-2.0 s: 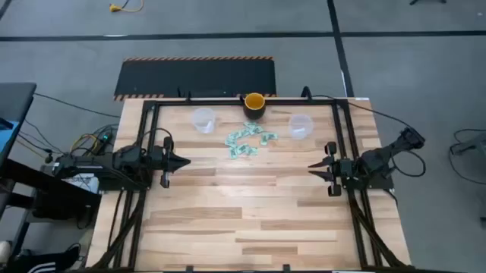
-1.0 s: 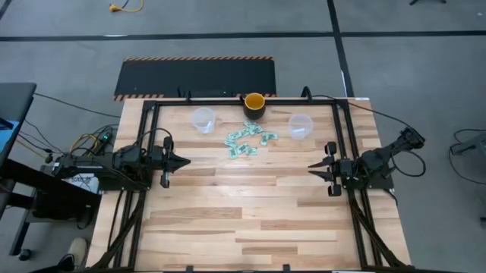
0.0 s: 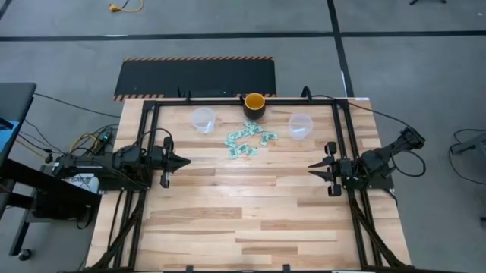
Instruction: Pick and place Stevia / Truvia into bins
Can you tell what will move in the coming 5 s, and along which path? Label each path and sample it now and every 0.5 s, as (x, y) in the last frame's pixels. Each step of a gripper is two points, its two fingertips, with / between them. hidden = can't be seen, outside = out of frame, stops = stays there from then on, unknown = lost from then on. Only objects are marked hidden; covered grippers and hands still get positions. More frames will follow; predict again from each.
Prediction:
robot's right gripper: (308, 171)/(308, 168) (308, 171)/(308, 168) (308, 171)/(308, 168) (308, 171)/(308, 168) (308, 171)/(308, 168) (308, 171)/(308, 168) (308, 171)/(308, 168) (313, 165)/(313, 161) (314, 160)/(314, 156) (302, 155)/(303, 152) (290, 159)/(291, 156)

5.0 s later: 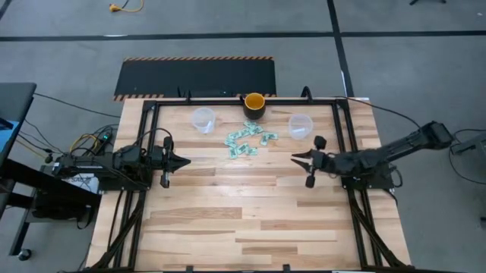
robot's right gripper: (290, 159)/(291, 156) (279, 167)/(280, 165) (270, 172)/(271, 170) (266, 169)/(267, 167) (265, 168)/(266, 165) (259, 166)/(260, 163) (257, 163)/(257, 160) (256, 162)/(259, 156) (252, 159)/(255, 151) (252, 155)/(255, 148) (253, 155)/(255, 148)

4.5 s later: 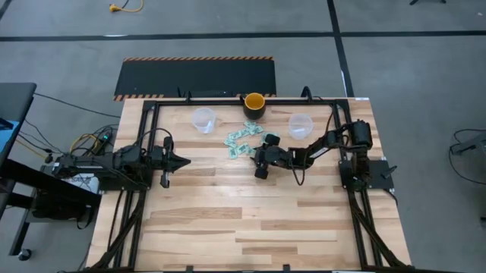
green sweetener packet: (251, 151) (251, 151) (251, 151) (251, 151) (252, 150) (253, 150) (256, 146) (258, 143) hidden hidden hidden
robot's right gripper: (252, 155)/(255, 148) (253, 155)/(255, 148) (254, 154)/(255, 149) (255, 152)/(255, 151) (255, 154)/(255, 154) (254, 154)/(254, 154) (254, 150)/(254, 150) (262, 143)/(262, 143) (281, 130)/(281, 130) (296, 123)/(296, 123) (297, 122)/(299, 120)

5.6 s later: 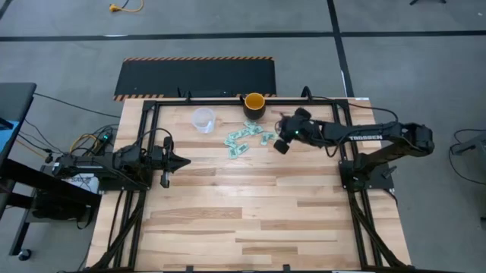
robot's right gripper: (276, 129)/(279, 125) (267, 142)/(269, 138) (268, 140)/(270, 136) (271, 140)/(272, 136) (272, 142)/(273, 137) (271, 141)/(272, 137) (272, 141)/(273, 137) (266, 143)/(268, 139) (273, 163)/(276, 159) (275, 151)/(279, 148) (267, 155)/(273, 150)

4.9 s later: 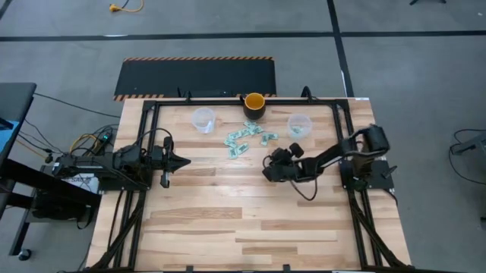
green sweetener packet: (264, 140) (264, 140) (264, 140) (264, 140) (264, 140) (264, 140) (265, 141) (261, 146) (257, 147) (266, 142) hidden
green sweetener packet: (271, 136) (271, 136) (271, 136) (271, 136) (271, 136) (271, 136) (270, 137) (265, 142) (258, 147) stops
robot's right gripper: (269, 155)/(274, 151) (266, 154)/(273, 147) (266, 153)/(272, 146) (265, 148)/(271, 142) (265, 139)/(273, 134) (264, 138)/(272, 133) (267, 138)/(268, 137) (260, 145)/(260, 145) (252, 148)/(252, 148) (270, 130)/(270, 130) (297, 120)/(297, 120)

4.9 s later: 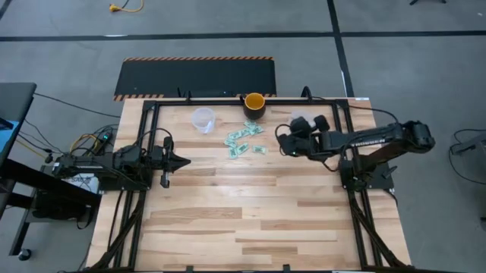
green sweetener packet: (259, 149) (259, 149) (259, 149) (259, 149) (259, 149) hidden hidden hidden (274, 133) hidden hidden
robot's right gripper: (295, 120)/(295, 120) (296, 121)/(298, 120) (280, 135)/(284, 131) (263, 154)/(265, 147) (257, 159)/(260, 149) (257, 154)/(260, 146) (259, 152)/(260, 149) (259, 151)/(259, 151) (265, 141)/(265, 141) (292, 124)/(292, 124) (301, 122)/(301, 122)

